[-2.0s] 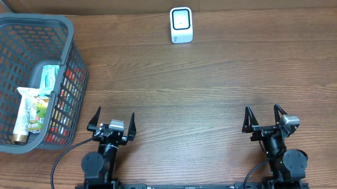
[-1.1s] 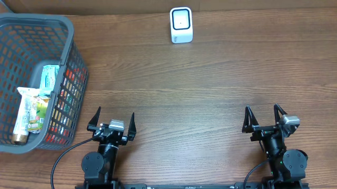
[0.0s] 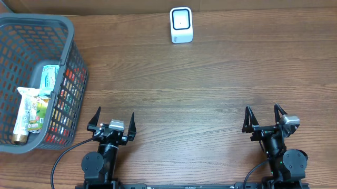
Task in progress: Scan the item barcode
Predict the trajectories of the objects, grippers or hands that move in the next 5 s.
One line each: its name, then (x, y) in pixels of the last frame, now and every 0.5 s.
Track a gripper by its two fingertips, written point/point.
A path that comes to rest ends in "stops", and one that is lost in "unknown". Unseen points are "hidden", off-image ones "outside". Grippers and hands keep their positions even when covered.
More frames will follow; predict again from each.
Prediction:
robot's left gripper: (103, 108)/(131, 114) (102, 108)/(130, 114) (101, 108)/(130, 114) (103, 109)/(132, 114) (98, 102)/(129, 108) (94, 75)/(127, 81) (98, 57)/(129, 61) (18, 64)/(48, 45) (10, 101)/(30, 80) (24, 109)/(42, 91) (31, 110)/(51, 97)
robot's right gripper: (248, 107)/(274, 105) (248, 107)/(274, 105) (248, 107)/(274, 105) (248, 107)/(275, 104) (252, 102)/(281, 99) (251, 82)/(281, 81) (247, 67)/(276, 69) (242, 68)/(270, 70) (242, 68)/(270, 70) (239, 70)/(267, 73) (239, 70)/(266, 73)

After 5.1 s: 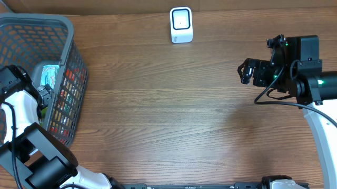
green snack pouch: (38, 114) (38, 114) hidden (33, 89) (85, 51) (141, 71) (170, 92) (176, 96) stops
robot's left gripper: (31, 110)/(52, 98) (37, 113)/(55, 104) (48, 110)/(49, 110) (32, 79)/(33, 78) (77, 32)/(78, 32) (151, 69)/(152, 69) (177, 89)/(178, 89) (169, 88)/(185, 86) (121, 40)/(143, 34) (16, 79)/(36, 59) (32, 102)/(52, 86)

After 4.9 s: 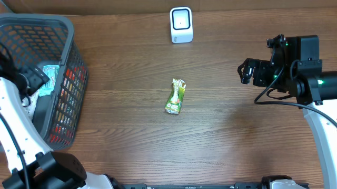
orange spaghetti pack: (65, 106) (66, 105) (68, 105) (68, 105) (66, 105) (65, 104) (66, 104) (64, 104) (73, 90) (88, 68) (106, 60)
robot's left gripper: (26, 99)/(45, 81) (42, 110)/(65, 96) (54, 116)/(75, 104) (66, 109)/(77, 103) (68, 103)/(69, 103) (62, 109)/(73, 104) (60, 109)/(79, 100) (69, 105)/(72, 104) (59, 97)/(61, 96) (42, 48)/(45, 47) (139, 70)/(141, 70)

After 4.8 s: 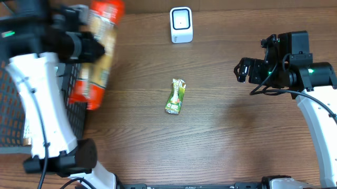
orange spaghetti pack: (97, 54) (120, 68) (142, 82) (164, 96) stops
robot's left gripper: (105, 53)/(107, 52) (152, 87)/(155, 87) (156, 93)/(169, 91) (100, 31)/(133, 26) (5, 68)/(36, 50) (20, 76)/(47, 62) (32, 84)/(54, 74) (45, 94)/(66, 85) (49, 93)/(66, 86) (61, 95)/(61, 95) (35, 81)/(59, 73)

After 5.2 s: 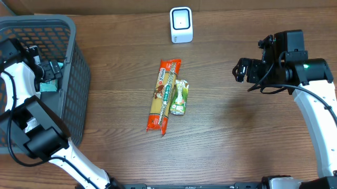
green snack pouch: (180, 97) (180, 97) (180, 97) (180, 97) (180, 97) (181, 97) (186, 98) (193, 100) (200, 102) stops
orange spaghetti pack: (164, 96) (164, 96) (164, 96) (164, 96) (163, 96) (164, 96) (169, 97) (176, 100) (183, 102) stops
teal wipes packet: (51, 77) (54, 75) (44, 66) (107, 47) (141, 81) (155, 94) (159, 96) (163, 100) (168, 104) stops
robot's left gripper: (35, 80)/(58, 72) (55, 80)/(56, 80) (45, 73)/(46, 72) (104, 56)/(106, 56) (150, 96)/(151, 96) (149, 101)/(150, 101) (164, 106)/(165, 106) (150, 93)/(168, 90) (68, 57)/(101, 46) (16, 101)/(42, 79) (26, 110)/(47, 92)

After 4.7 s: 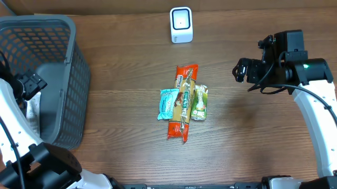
white tube with gold cap: (32, 118) (32, 118) (32, 118) (37, 115) (41, 107) (44, 81) (86, 44) (141, 73) (153, 94) (154, 98) (154, 98)
robot's left gripper: (20, 108)/(42, 87) (24, 112)/(47, 96) (21, 112)/(47, 102) (33, 118)/(52, 112) (49, 110)/(49, 109) (31, 72)/(31, 72) (97, 42)/(97, 42) (152, 73)/(152, 73) (153, 93)/(156, 92) (149, 94)/(161, 89) (128, 53)/(153, 50)
robot's right gripper: (234, 72)/(259, 76) (233, 72)/(259, 75) (233, 71)/(259, 75) (233, 71)/(259, 75) (233, 71)/(259, 75) (233, 71)/(259, 74) (233, 70)/(259, 74) (234, 71)/(259, 75) (234, 71)/(259, 74) (234, 71)/(259, 75) (227, 75)/(251, 80)

